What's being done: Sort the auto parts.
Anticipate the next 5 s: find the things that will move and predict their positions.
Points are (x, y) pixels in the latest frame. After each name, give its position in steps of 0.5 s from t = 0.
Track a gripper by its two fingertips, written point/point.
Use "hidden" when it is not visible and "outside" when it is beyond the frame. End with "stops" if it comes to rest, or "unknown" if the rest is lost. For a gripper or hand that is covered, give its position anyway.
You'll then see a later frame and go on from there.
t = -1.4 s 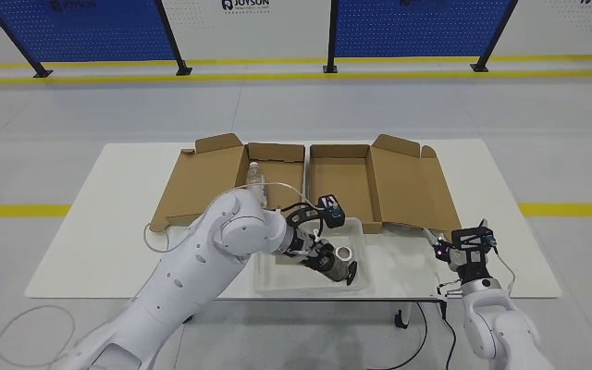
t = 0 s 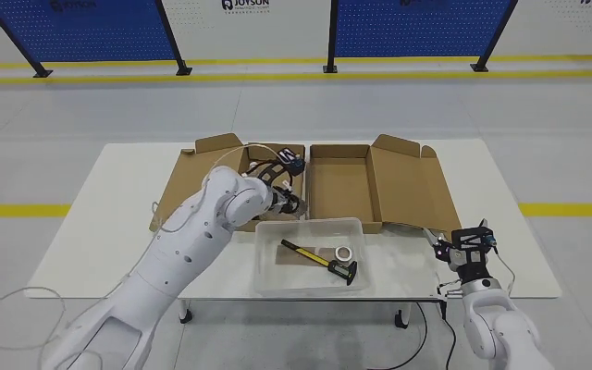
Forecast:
dark cylindrical cup: (299, 208) (295, 211) (291, 214) (288, 217) stops
robot's left gripper: (289, 199)/(290, 200) (280, 203)/(281, 204) (279, 209)/(280, 209) (275, 200)/(289, 215) (269, 177)/(301, 206) (246, 154)/(293, 182) (187, 172)/(242, 192) (159, 179)/(217, 195) stops
robot's right gripper: (429, 226)/(491, 222) (429, 226)/(491, 222) (429, 226)/(491, 222) (429, 226)/(491, 222) (429, 226)/(491, 222) (429, 226)/(491, 222) (429, 226)/(491, 221) (381, 216)/(435, 198) (340, 252)/(381, 225) (340, 253)/(380, 225) (323, 263)/(363, 233)

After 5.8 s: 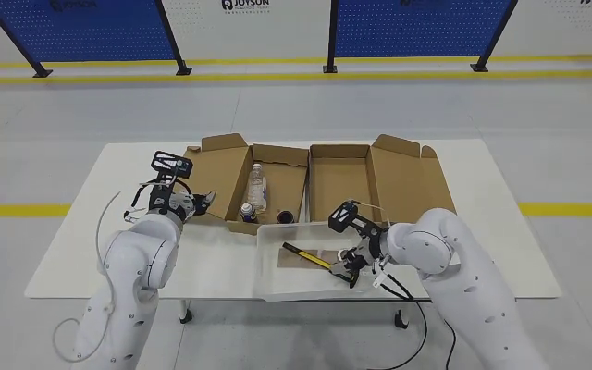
yellow and black caliper: (327, 265) (327, 265) (327, 265) (327, 265) (325, 267) (324, 267) (323, 264) (320, 259) (317, 254) (315, 237) (314, 212)
robot's right gripper: (331, 268)/(365, 236) (322, 274)/(355, 238) (322, 281)/(344, 252) (323, 286)/(345, 258) (327, 281)/(340, 266) (328, 282)/(342, 264) (330, 284)/(344, 267) (333, 283)/(344, 271) (330, 272)/(337, 264) (332, 260)/(341, 253) (323, 234)/(332, 229)

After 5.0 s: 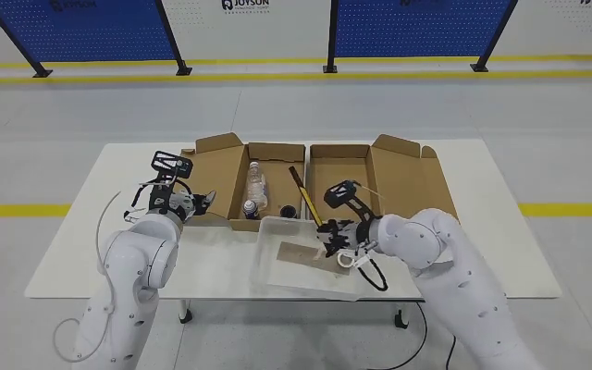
yellow and black caliper: (314, 212) (306, 207) (321, 196) (358, 172) (353, 185) (349, 198) stops
robot's right gripper: (323, 234)/(332, 229) (307, 230)/(314, 228) (325, 216)/(333, 214) (361, 191)/(371, 190) (355, 197)/(369, 197) (337, 190)/(379, 187) (311, 207)/(355, 184) (293, 258)/(335, 234) (304, 267)/(345, 250) (310, 271)/(351, 257) (297, 274)/(337, 257)

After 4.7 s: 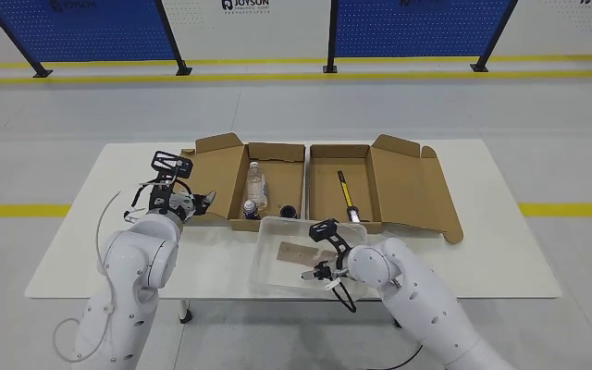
robot's right gripper: (305, 273)/(345, 259) (295, 271)/(334, 254) (300, 272)/(339, 256) (284, 269)/(323, 252) (317, 255)/(357, 239) (309, 268)/(348, 251) (294, 267)/(331, 250) (312, 262)/(349, 239) (328, 264)/(347, 252) stops

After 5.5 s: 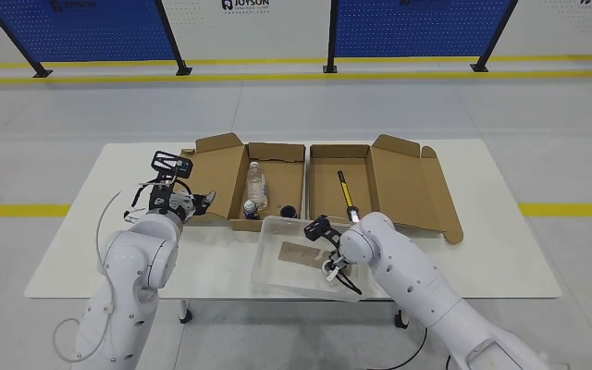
white tape roll: (329, 267) (327, 267) (326, 268) (324, 268) (315, 255) (306, 235) (314, 221) (322, 208) (328, 201) (332, 203) (335, 206)
robot's right gripper: (333, 264)/(340, 259) (328, 266)/(339, 257) (328, 269)/(340, 259) (332, 266)/(334, 265) (324, 254)/(326, 253) (306, 232)/(307, 232) (301, 236)/(302, 236) (306, 221)/(307, 221) (345, 195)/(347, 195) (348, 202)/(350, 202) (323, 201)/(360, 191)

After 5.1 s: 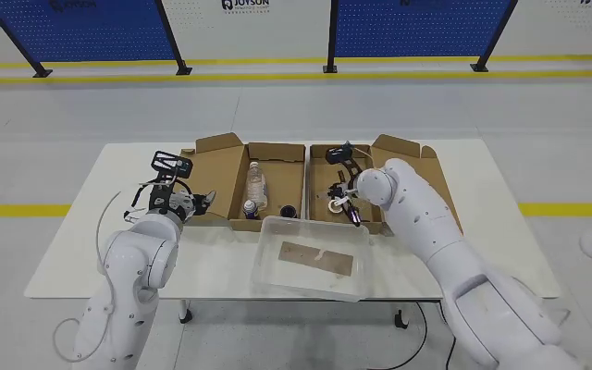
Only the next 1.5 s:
robot's right gripper: (321, 194)/(360, 184) (338, 164)/(380, 159) (410, 179)/(451, 187) (418, 183)/(457, 191)

